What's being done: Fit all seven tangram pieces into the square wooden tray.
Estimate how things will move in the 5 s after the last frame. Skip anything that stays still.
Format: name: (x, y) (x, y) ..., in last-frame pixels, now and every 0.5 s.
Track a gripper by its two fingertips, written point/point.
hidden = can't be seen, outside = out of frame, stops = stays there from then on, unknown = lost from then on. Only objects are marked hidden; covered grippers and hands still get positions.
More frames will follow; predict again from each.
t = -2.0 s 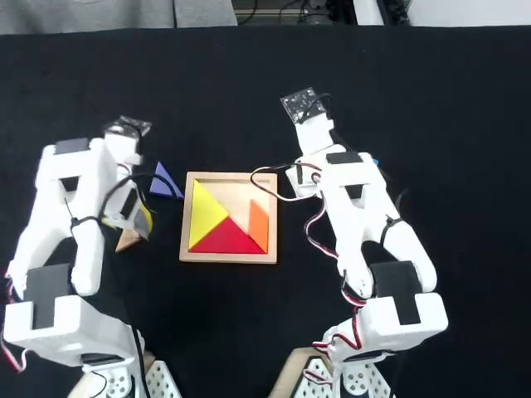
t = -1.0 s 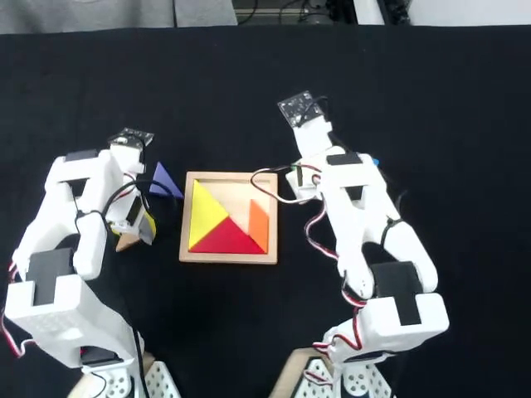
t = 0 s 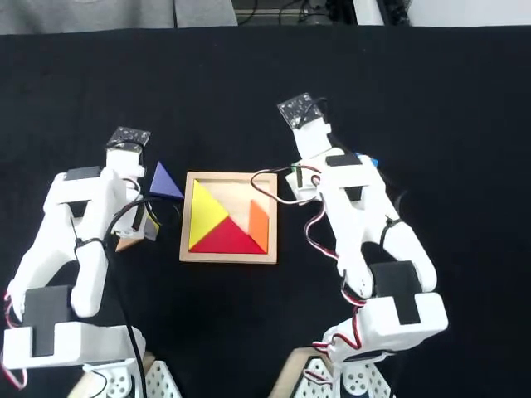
small tan triangle: (129, 239) (132, 241) (132, 240) (134, 239) (131, 238) (127, 238) (123, 237) (120, 235) (118, 235) (118, 235) (121, 237)
left gripper: (155, 240)/(121, 234) (152, 240)/(118, 234) (147, 234)/(115, 227) (161, 247)/(127, 239) (159, 246)/(124, 237) (156, 246)/(121, 236) (153, 245)/(118, 234) (149, 243)/(115, 233) (145, 242)/(111, 232) (139, 242)/(108, 232) (140, 241)/(111, 231)

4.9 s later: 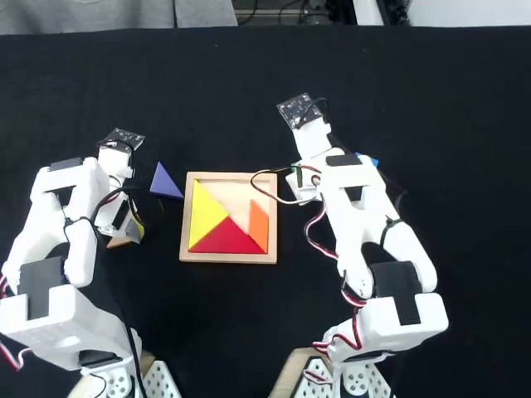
left gripper: (139, 244)/(110, 233) (141, 231)/(111, 221) (142, 243)/(113, 231) (143, 248)/(113, 235) (143, 248)/(112, 233) (145, 255)/(113, 235) (145, 254)/(111, 233) (145, 252)/(109, 230) (143, 248)/(108, 228) (140, 244)/(106, 225) (144, 249)/(110, 229)

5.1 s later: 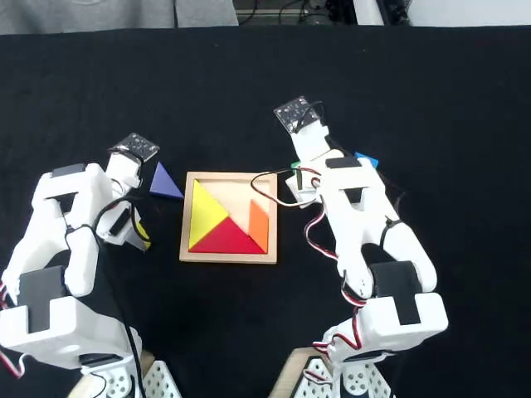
small tan triangle: (119, 233) (119, 233) (120, 235) (126, 240) (126, 240) (127, 241) (129, 243) (129, 243) (134, 245) (135, 244) (127, 228)
left gripper: (145, 250)/(111, 230) (141, 239)/(107, 222) (149, 248)/(113, 229) (150, 252)/(118, 234) (151, 246)/(116, 227) (156, 262)/(123, 239) (150, 256)/(121, 237) (151, 256)/(120, 237) (153, 260)/(125, 240) (149, 255)/(128, 239) (140, 237)/(120, 223)

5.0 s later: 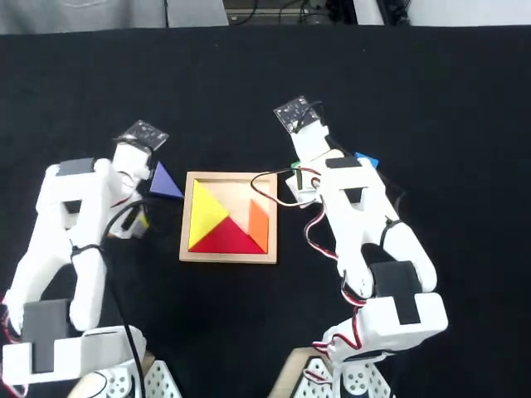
small tan triangle: (127, 228) (198, 209) (227, 221) (227, 230) (225, 230) (230, 228) (233, 226) (236, 224) (238, 221) (240, 219) (241, 217)
left gripper: (140, 237)/(120, 223) (211, 214)/(190, 204) (238, 219)/(217, 212) (235, 225)/(215, 221) (228, 238)/(210, 229) (217, 243)/(200, 234) (227, 236)/(210, 228) (237, 230)/(219, 222) (240, 227)/(223, 219) (233, 228)/(217, 218) (227, 210)/(211, 201)
right gripper: (318, 198)/(333, 192) (332, 197)/(347, 192) (337, 196)/(352, 192) stops

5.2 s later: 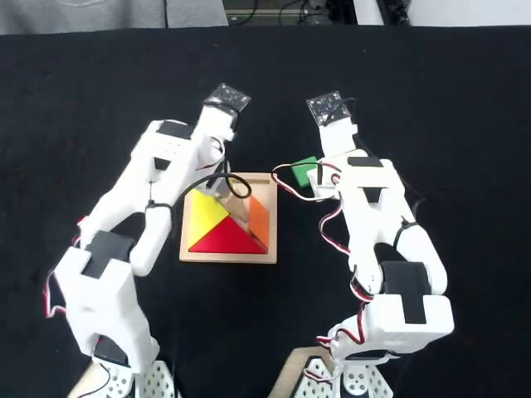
left gripper: (224, 197)/(209, 191) (226, 197)/(211, 191) (227, 196)/(212, 191) (227, 199)/(213, 194) (225, 207)/(211, 201) (238, 200)/(223, 195) (258, 210)/(244, 204) (255, 189)/(240, 184) (240, 205)/(225, 200) (235, 208)/(221, 203) (229, 196)/(214, 190)

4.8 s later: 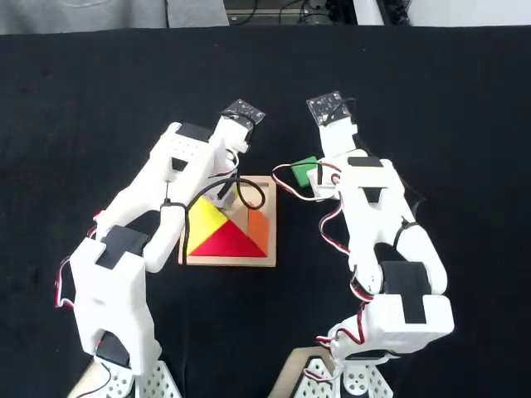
left gripper: (229, 207)/(215, 201) (228, 178)/(212, 173) (157, 173)/(142, 173) (130, 207)/(116, 209) (135, 218)/(120, 220) (138, 227)/(123, 229) (137, 232)/(122, 234) stops
right gripper: (337, 196)/(352, 192) (337, 196)/(352, 192) (337, 196)/(351, 193) (336, 197)/(351, 194) (336, 197)/(351, 194) (336, 197)/(351, 194) (344, 179)/(359, 176) (363, 134)/(380, 131) (340, 121)/(357, 117) (328, 139)/(344, 135) (303, 162)/(320, 156)

